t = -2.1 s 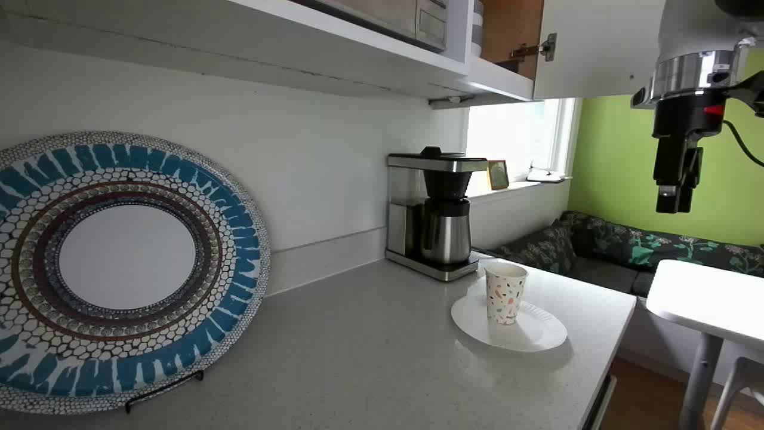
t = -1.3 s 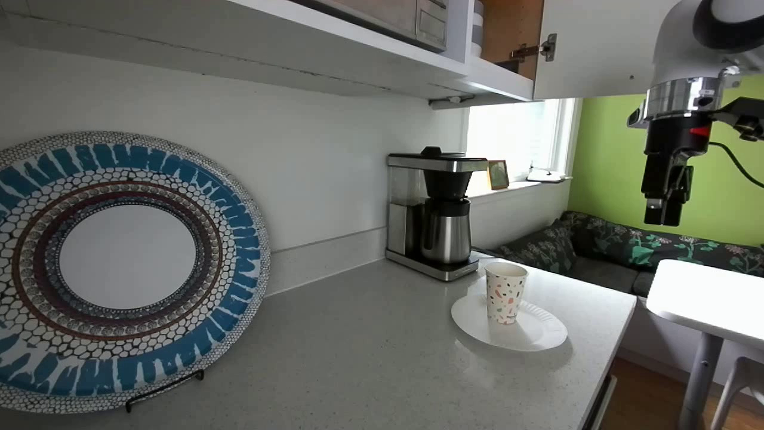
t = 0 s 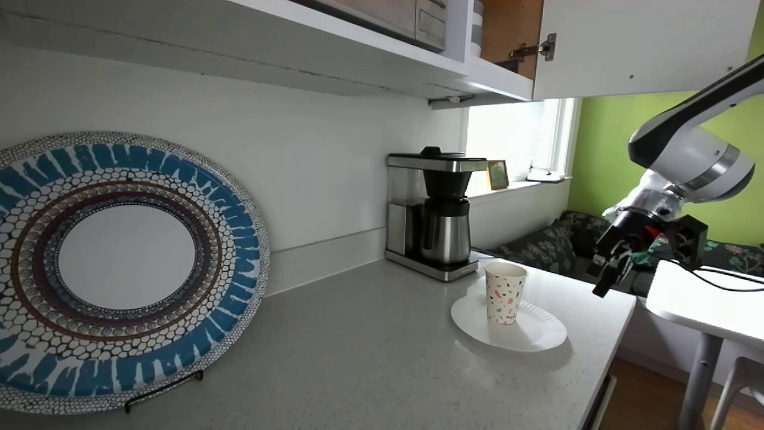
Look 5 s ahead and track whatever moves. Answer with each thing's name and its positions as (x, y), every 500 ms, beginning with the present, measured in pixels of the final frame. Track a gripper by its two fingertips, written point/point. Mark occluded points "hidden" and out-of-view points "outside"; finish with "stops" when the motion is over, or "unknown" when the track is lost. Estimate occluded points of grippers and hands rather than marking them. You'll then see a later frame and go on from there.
gripper: (597, 296)/(591, 278) (589, 301)/(583, 283) (573, 299)/(564, 278) (556, 306)/(544, 286) (545, 307)/(534, 287) (534, 308)/(524, 288) (529, 308)/(519, 289) (527, 309)/(518, 292) (528, 309)/(518, 292) (531, 310)/(522, 293) (532, 310)/(527, 301)

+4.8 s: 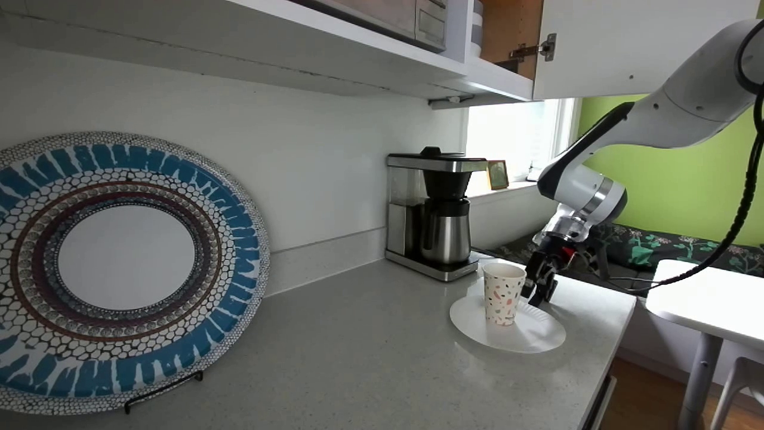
gripper: (532, 310)/(525, 297) (532, 311)/(525, 299) (533, 313)/(526, 301) (533, 313)/(528, 305) (533, 314)/(527, 306) (531, 317)/(529, 314) stops

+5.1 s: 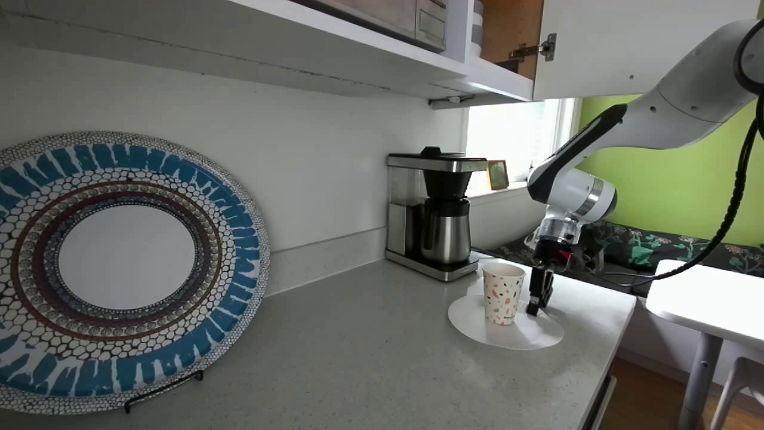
white paper plate: (506, 322) (505, 323) (501, 319) (497, 316) (498, 316) (499, 315) (503, 311) (510, 303) (517, 296) (524, 287) (532, 276)
speckled paper cup: (503, 294) (502, 293) (499, 287) (496, 285) (497, 284) (498, 283) (502, 279) (509, 273) (517, 266) (525, 258) (534, 248)
gripper: (533, 316)/(532, 316) (534, 311)/(533, 310) (531, 305)/(530, 305) (528, 304)/(528, 303) (531, 303)/(531, 302) (533, 303)/(533, 301) (534, 301)/(534, 299) (538, 296)/(538, 295) (547, 292)/(548, 290) (559, 283)/(559, 281) (567, 278)/(567, 276)

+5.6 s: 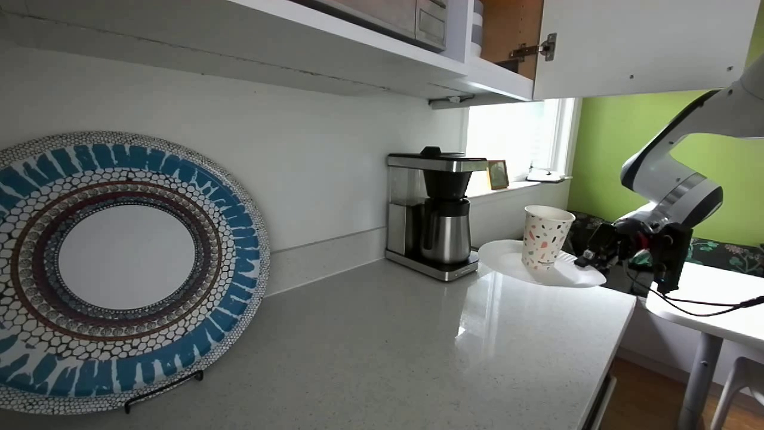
white paper plate: (542, 264) (547, 256) (548, 251) (549, 250) (555, 239) (559, 223) (563, 208) (569, 194) (576, 180) (577, 178) (578, 170)
speckled paper cup: (546, 237) (550, 230) (552, 225) (552, 225) (557, 214) (562, 198) (567, 182) (575, 166) (584, 150) (584, 149) (585, 140)
gripper: (579, 270)/(579, 268) (588, 264)/(588, 261) (591, 258)/(591, 256) (591, 259)/(591, 256) (597, 249)/(597, 246) (604, 231)/(604, 229) (606, 217)/(606, 215) (612, 204)/(612, 201) (622, 191)/(622, 188) (623, 190)/(623, 187) (622, 182)/(622, 179)

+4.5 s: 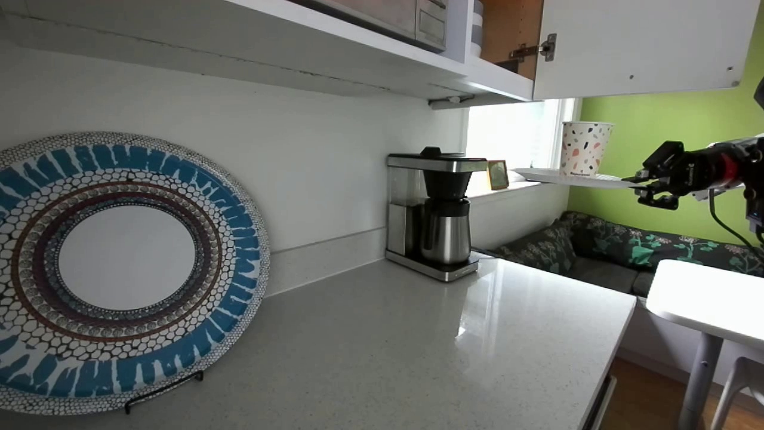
white paper plate: (577, 178) (578, 168) (586, 141) (592, 123) (589, 113) (586, 110) (588, 104) (593, 90) (593, 79) (589, 71) (586, 66)
speckled paper cup: (584, 149) (586, 138) (597, 112) (602, 95) (597, 86) (595, 83) (597, 75) (600, 60) (600, 49) (598, 40) (596, 35)
gripper: (623, 190)/(623, 187) (622, 180)/(622, 177) (631, 157)/(631, 154) (638, 141)/(638, 138) (635, 130)/(635, 127) (633, 126)/(633, 123) (635, 120)/(635, 116) (640, 103)/(640, 100) (640, 92)/(640, 88) (637, 82)/(637, 79) (635, 75)/(635, 71)

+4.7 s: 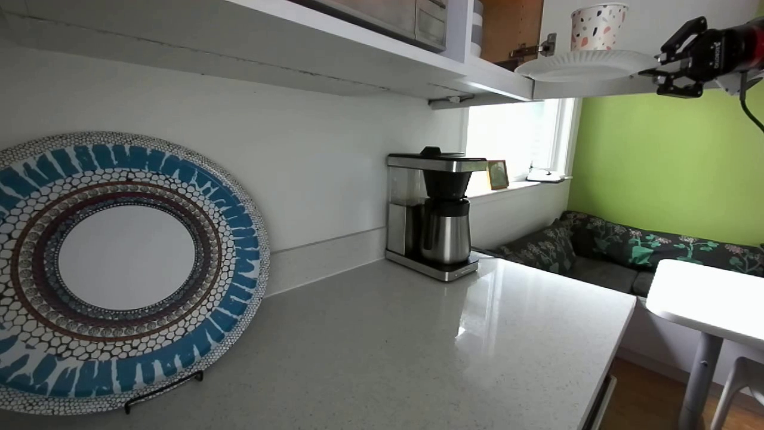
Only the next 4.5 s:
white paper plate: (587, 67) (585, 65) (590, 55) (593, 46) (586, 40) (573, 38) (560, 39) (550, 40) (541, 43) (530, 44)
speckled paper cup: (597, 36) (595, 34) (600, 23) (603, 13) (594, 7) (582, 5) (571, 7) (562, 9) (553, 12) (542, 14)
gripper: (636, 77)/(636, 74) (635, 75)/(635, 71) (642, 65)/(642, 62) (644, 55)/(644, 52) (635, 49)/(635, 45) (620, 47)/(620, 44) (609, 46)/(608, 43) (597, 46)/(597, 43) (587, 50)/(586, 47) (576, 52)/(576, 49)

